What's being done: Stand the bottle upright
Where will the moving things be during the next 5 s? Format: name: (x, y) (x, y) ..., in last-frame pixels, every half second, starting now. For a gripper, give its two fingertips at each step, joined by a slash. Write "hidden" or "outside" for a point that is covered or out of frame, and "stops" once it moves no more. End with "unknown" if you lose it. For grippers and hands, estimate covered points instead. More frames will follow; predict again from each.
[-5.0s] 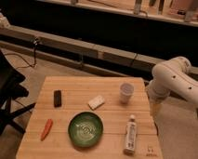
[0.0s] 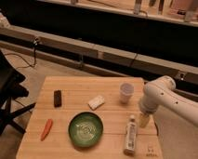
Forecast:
robot's right gripper: (141, 126)/(139, 105) (139, 127)/(139, 107) (138, 128)/(139, 108) (138, 124)/(140, 107) (135, 121)/(142, 106) (134, 122)/(146, 108) (132, 124)/(143, 112) (127, 127)/(139, 115) (128, 126)/(139, 114) (126, 127)/(137, 115) (125, 127)/(136, 114)

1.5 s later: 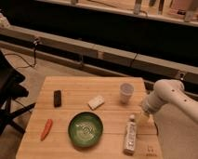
white labeled plastic bottle: (131, 136) (131, 136) (131, 136) (131, 136) (131, 136) (131, 136) (131, 136) (131, 136) (131, 133) (131, 130) (131, 128)
robot's right gripper: (138, 124)/(140, 107) (135, 121)/(142, 106) (134, 122)/(146, 108) (132, 124)/(143, 112) (127, 127)/(139, 115) (128, 126)/(139, 114) (126, 127)/(137, 115) (125, 127)/(136, 114) (128, 127)/(134, 120) (132, 125)/(133, 124) (129, 122)/(131, 120)

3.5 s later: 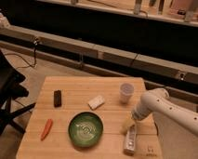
white labeled plastic bottle: (131, 136) (131, 133) (131, 130) (131, 128) (132, 125) (132, 122) (132, 119) (133, 116) (133, 113) (133, 110) (133, 108)
robot's right gripper: (125, 127)/(136, 114) (128, 127)/(134, 120) (132, 125)/(133, 124) (129, 122)/(131, 120) (128, 118)/(130, 116) (126, 111)/(128, 109) (126, 107)/(128, 105) (126, 104)/(127, 102) (126, 101)/(128, 99) (126, 98)/(128, 96) (126, 94)/(128, 93)

